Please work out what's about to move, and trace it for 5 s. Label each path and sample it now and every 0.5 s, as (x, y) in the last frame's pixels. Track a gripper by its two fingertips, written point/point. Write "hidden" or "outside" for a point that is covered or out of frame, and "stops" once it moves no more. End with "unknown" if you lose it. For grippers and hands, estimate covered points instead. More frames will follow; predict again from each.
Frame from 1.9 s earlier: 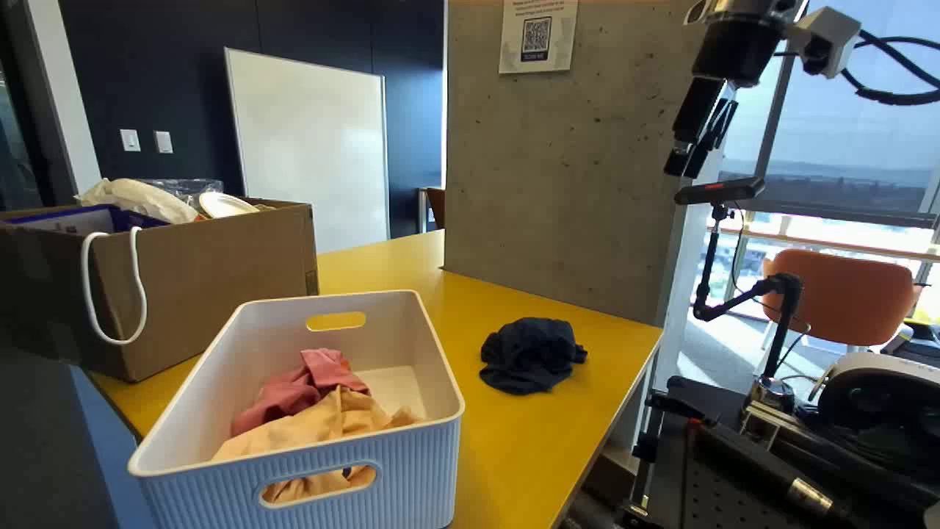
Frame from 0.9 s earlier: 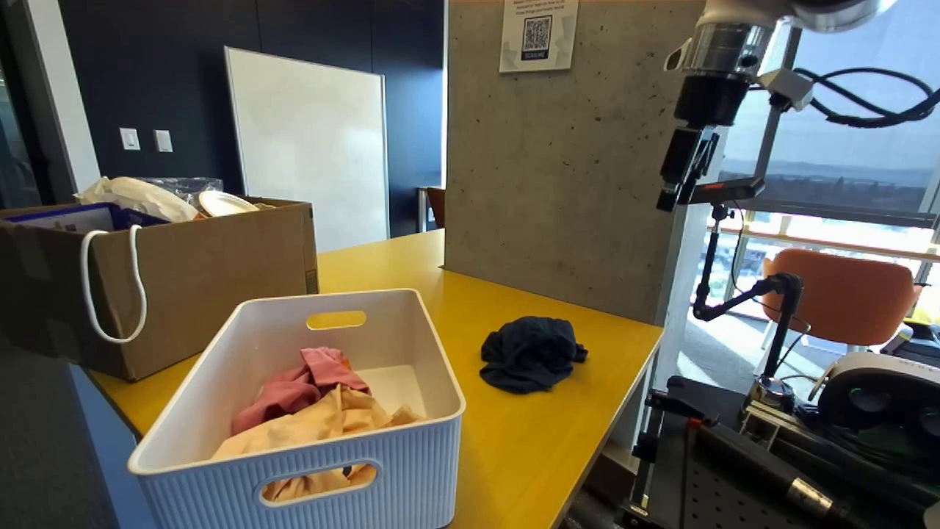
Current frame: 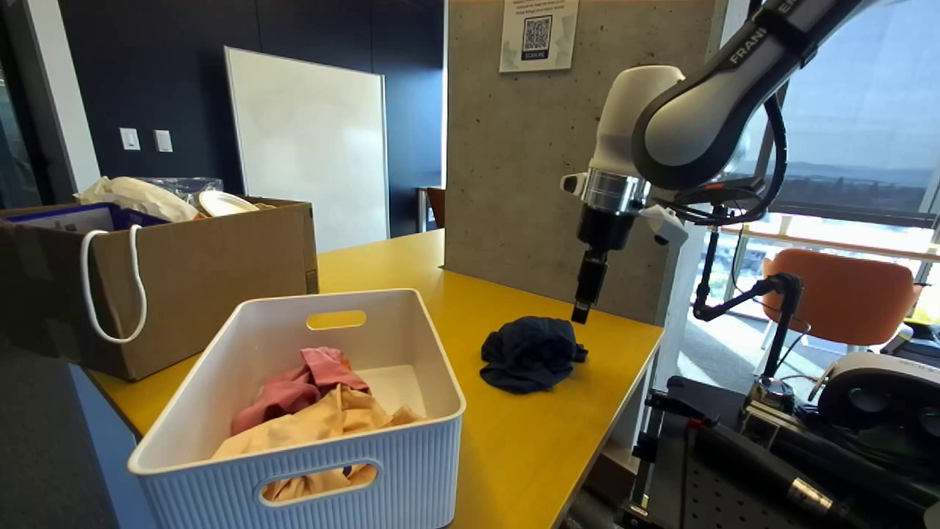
dark navy cloth: (532, 354) (532, 354) (532, 354) (532, 354) (530, 354) (508, 353) (483, 351) (546, 319) (586, 282) (552, 278) (519, 276)
gripper: (582, 299)/(578, 320) (609, 319)/(606, 343) (580, 325)/(571, 350) (567, 330)/(560, 346) (563, 339)/(562, 340) (514, 325)/(513, 325) (487, 286)/(486, 287) (568, 240)/(567, 240) (595, 206)/(594, 206) (569, 193)/(568, 193) (519, 156)/(518, 156)

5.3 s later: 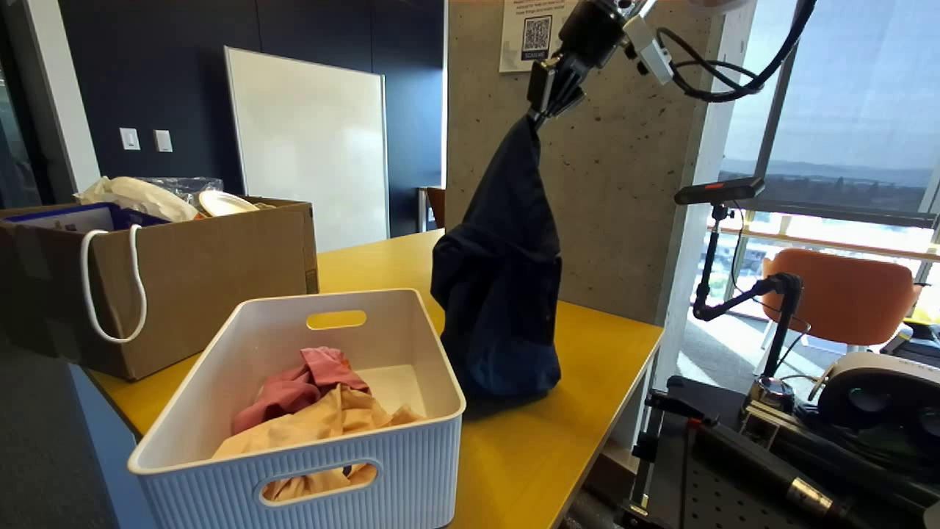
dark navy cloth: (498, 279) (525, 317) (535, 339) stops
gripper: (526, 136)/(525, 136) (582, 179)/(580, 179) (589, 181)/(569, 183) (557, 202)/(524, 198) (595, 242)/(562, 234) (593, 274)/(556, 262) (567, 311)/(527, 299) (571, 338)/(532, 328) (560, 337)/(523, 327) (537, 339)/(512, 332) (535, 327)/(531, 326)

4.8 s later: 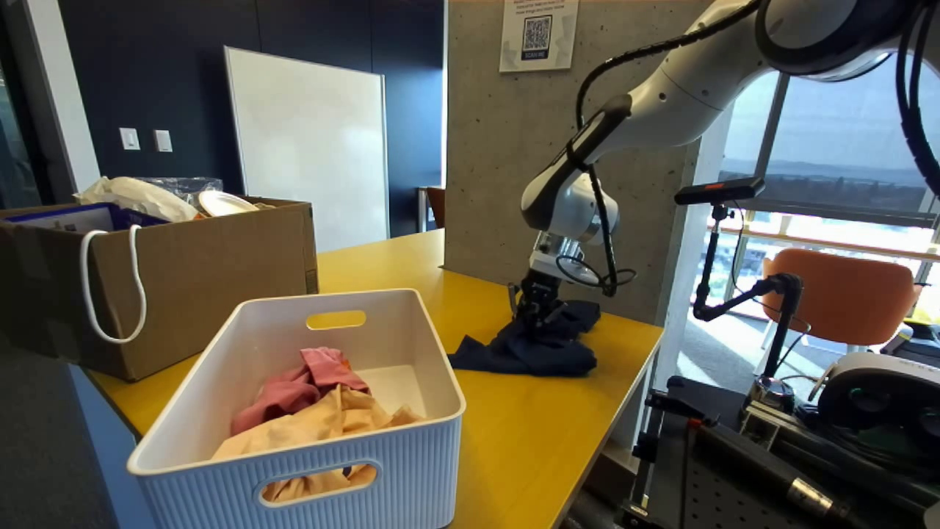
dark navy cloth: (535, 341) (537, 339) (543, 331) (538, 317) (504, 294) (481, 283) (489, 269) (531, 258) (587, 249) (602, 250) (591, 256)
gripper: (530, 335)/(518, 332) (561, 305)/(559, 305) (586, 274)/(584, 274) (556, 247)/(555, 247) (501, 216)/(500, 216) (478, 188)/(476, 187) (509, 174)/(508, 173) (564, 134)/(563, 133) (622, 106)/(621, 106) (637, 58)/(635, 57) (617, 85)/(615, 84)

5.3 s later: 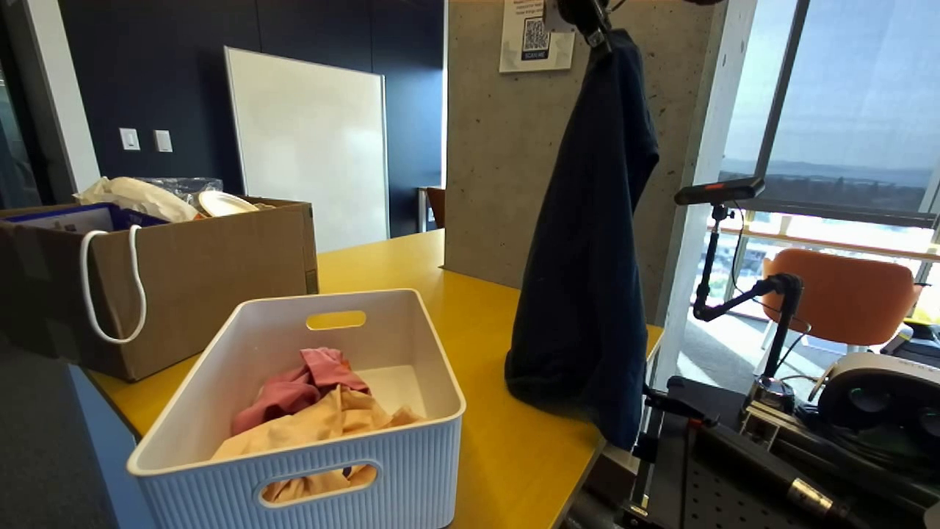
dark navy cloth: (585, 260) (557, 238) (585, 270) (576, 319) (570, 339) (564, 357) (565, 362) stops
gripper: (607, 65)/(606, 63) outside (643, 21)/(642, 19) (594, 171)/(593, 171) (547, 215)/(545, 215) (556, 224)/(546, 224) (564, 226)/(533, 229) (595, 224)/(554, 227) (651, 263)/(605, 265) (678, 313)/(631, 313) (658, 326)/(614, 325)

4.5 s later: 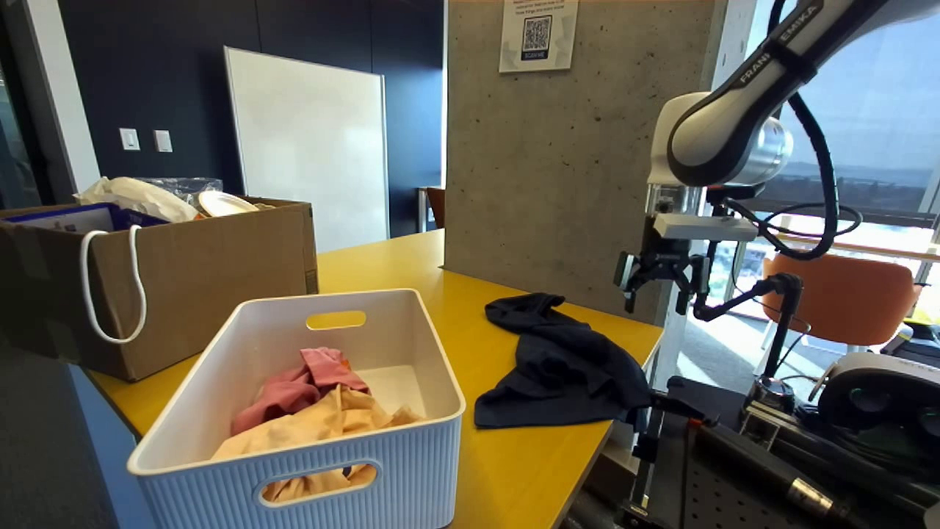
dark navy cloth: (566, 367) (566, 367) (566, 367) (566, 367) (566, 367) (566, 365) (559, 357) (552, 354) (543, 354) (532, 356) (531, 361)
gripper: (679, 312)/(632, 312) (660, 324)/(615, 324) (644, 344)/(601, 345) (628, 352)/(594, 352) (610, 348)/(600, 348) (593, 313)/(591, 313) (549, 250)/(547, 250) (504, 233)/(502, 233) (477, 241)/(475, 241) (447, 247)/(444, 246) (439, 245)/(417, 240)

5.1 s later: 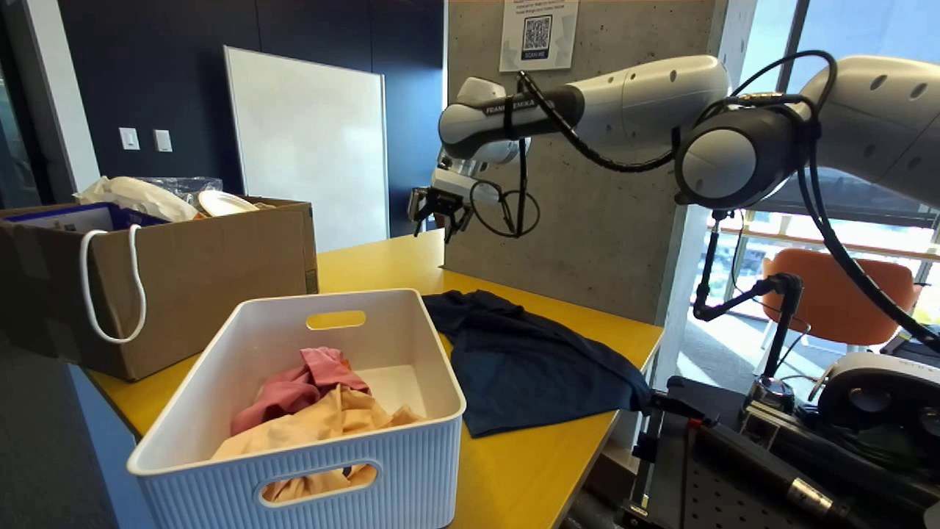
gripper: (446, 242)/(418, 236) (455, 262)/(418, 253) (465, 286)/(427, 278) (484, 288)/(447, 282) (504, 317)/(467, 313) (509, 316)/(474, 312) (500, 307)/(465, 303) (498, 307)/(463, 303) (486, 306)/(452, 301) (470, 308)/(450, 305) (463, 315)/(462, 315)

